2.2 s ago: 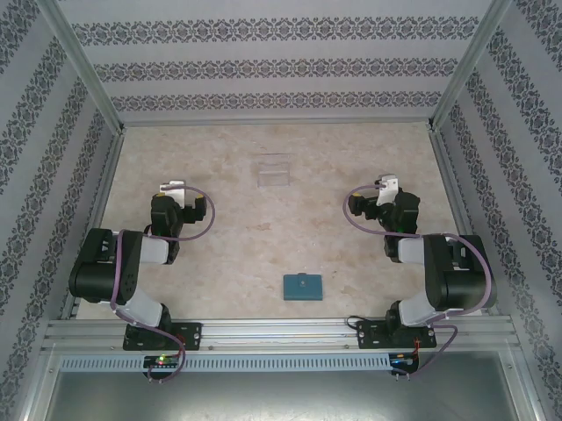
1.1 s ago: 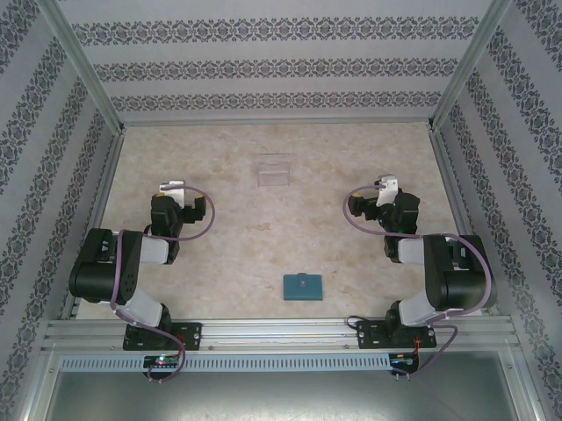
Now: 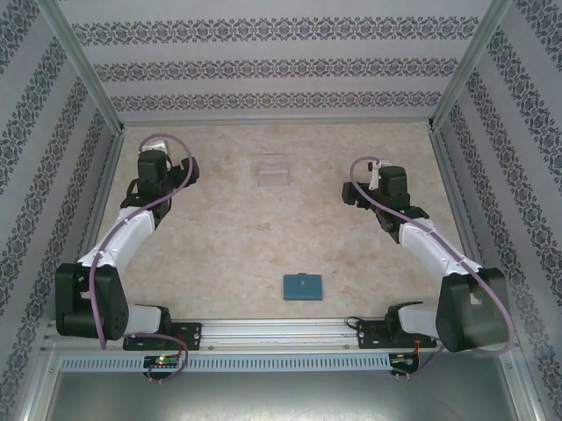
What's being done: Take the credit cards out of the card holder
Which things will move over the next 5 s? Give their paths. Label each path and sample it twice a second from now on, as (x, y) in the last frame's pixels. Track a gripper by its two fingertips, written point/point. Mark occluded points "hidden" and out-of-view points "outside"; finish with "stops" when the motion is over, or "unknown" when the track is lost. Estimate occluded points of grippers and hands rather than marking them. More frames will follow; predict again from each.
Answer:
clear acrylic card stand: (273, 169) (273, 169) (273, 169) (273, 169) (273, 169) (280, 179) (289, 190) stops
robot's left gripper: (163, 170)/(190, 163) (189, 187)/(212, 178) (175, 198)/(202, 192) (165, 202)/(194, 197) stops
robot's right gripper: (349, 187)/(374, 188) (328, 184)/(342, 187) (296, 160)/(305, 162) (287, 155)/(292, 155) (287, 160)/(290, 161) (290, 164)/(291, 164) (305, 181)/(305, 181) (302, 183)/(306, 183) (295, 178)/(305, 177) (296, 225)/(303, 213) (305, 285)/(304, 260)

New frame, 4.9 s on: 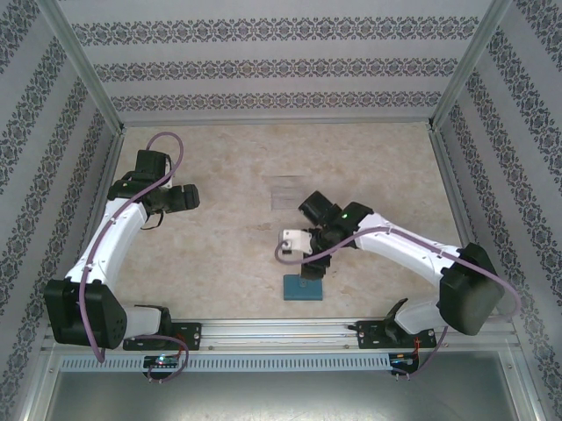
teal card holder: (303, 287) (303, 287) (302, 286) (297, 279) (289, 253) (287, 247) (285, 244) stops
robot's left gripper: (163, 204)/(192, 199) (163, 204)/(192, 200) (163, 204)/(192, 200) (163, 204)/(192, 200) (164, 204)/(193, 200) (167, 204)/(195, 200) (169, 205)/(197, 201) (187, 208)/(210, 203) (252, 224)/(256, 223) (273, 234)/(273, 234) (277, 236)/(277, 236)
robot's right gripper: (302, 273)/(302, 250) (308, 301)/(305, 271) (304, 301)/(302, 272) (297, 295)/(298, 273) (283, 258)/(297, 246) (280, 245)/(299, 244) (274, 243)/(296, 243) (274, 234)/(299, 235) (289, 243)/(306, 244) (288, 241)/(300, 243) (283, 239)/(295, 240)

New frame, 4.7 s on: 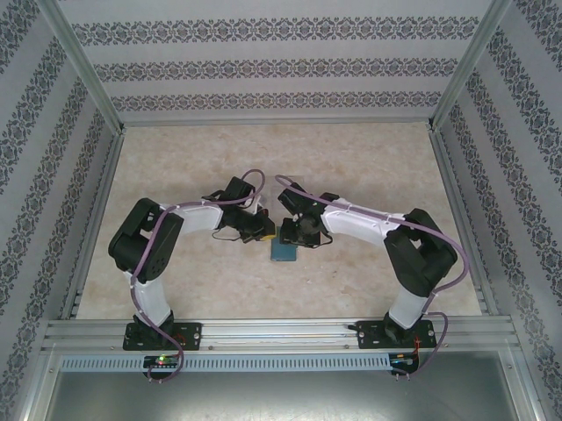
robot's left gripper: (276, 235)/(276, 235) (277, 236)/(277, 236) (276, 236)/(276, 236) (277, 236)/(277, 236) (277, 237)/(277, 237) (277, 237)/(277, 237) (276, 237)/(276, 237) (276, 237)/(276, 237) (267, 235)/(275, 232) (266, 234)/(284, 233) (269, 238)/(294, 243)
robot's right gripper: (286, 241)/(298, 243) (283, 240)/(295, 242) (284, 241)/(293, 241) (288, 241)/(292, 241) (297, 238)/(299, 238) (304, 236)/(314, 236) (300, 231)/(313, 233) (298, 238)/(309, 239) (307, 238)/(309, 239) (303, 244)/(304, 244) (310, 247)/(311, 248)

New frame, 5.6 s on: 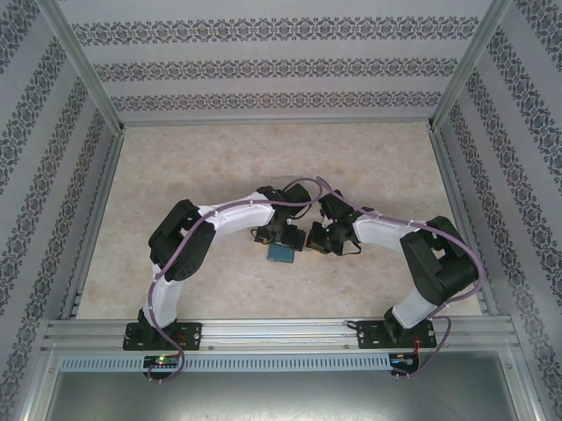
robot's left gripper: (269, 242)/(294, 248) (267, 238)/(289, 244) (262, 230)/(281, 236) (252, 231)/(262, 234) (254, 240)/(255, 240) (261, 247)/(261, 247) (264, 247)/(264, 247) (258, 248)/(262, 247) (248, 251)/(256, 251) (245, 250)/(257, 253) (241, 247)/(254, 250)
robot's right gripper: (310, 246)/(311, 247) (310, 246)/(311, 247) (310, 246)/(311, 246) (311, 246)/(311, 247) (314, 245)/(315, 245) (321, 242)/(328, 243) (316, 230)/(326, 231) (299, 237)/(309, 239) (300, 241)/(309, 242) stops

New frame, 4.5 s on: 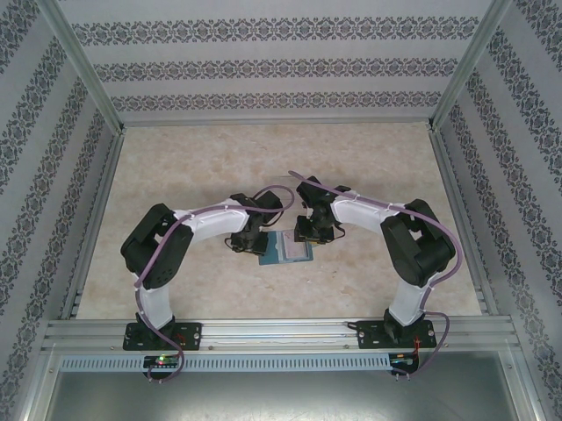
robot's left gripper: (245, 250)/(257, 253) (241, 247)/(254, 249) (266, 235)/(274, 235) (282, 243)/(285, 243) (277, 246)/(278, 246) (277, 242)/(281, 241) (277, 242)/(281, 241) (275, 243)/(281, 241) (275, 237)/(285, 236) (274, 241)/(283, 240) (276, 242)/(285, 241)

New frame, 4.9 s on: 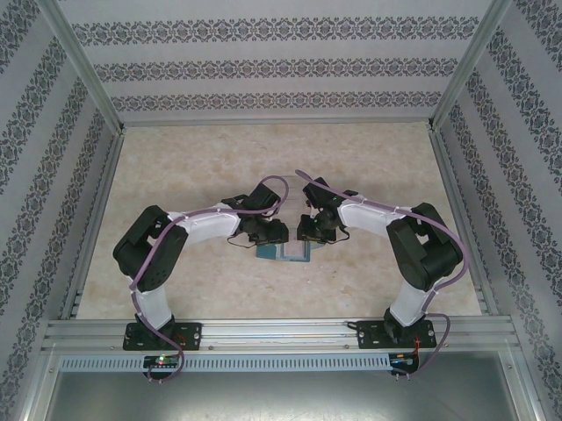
robot's left gripper: (276, 241)/(285, 240) (275, 242)/(284, 241) (275, 242)/(283, 242) (275, 242)/(282, 242) (272, 241)/(278, 241) (277, 241)/(284, 240) (279, 244)/(285, 243) (281, 245)/(283, 244) (280, 245)/(281, 245) (276, 243)/(277, 243) (273, 242)/(273, 242)

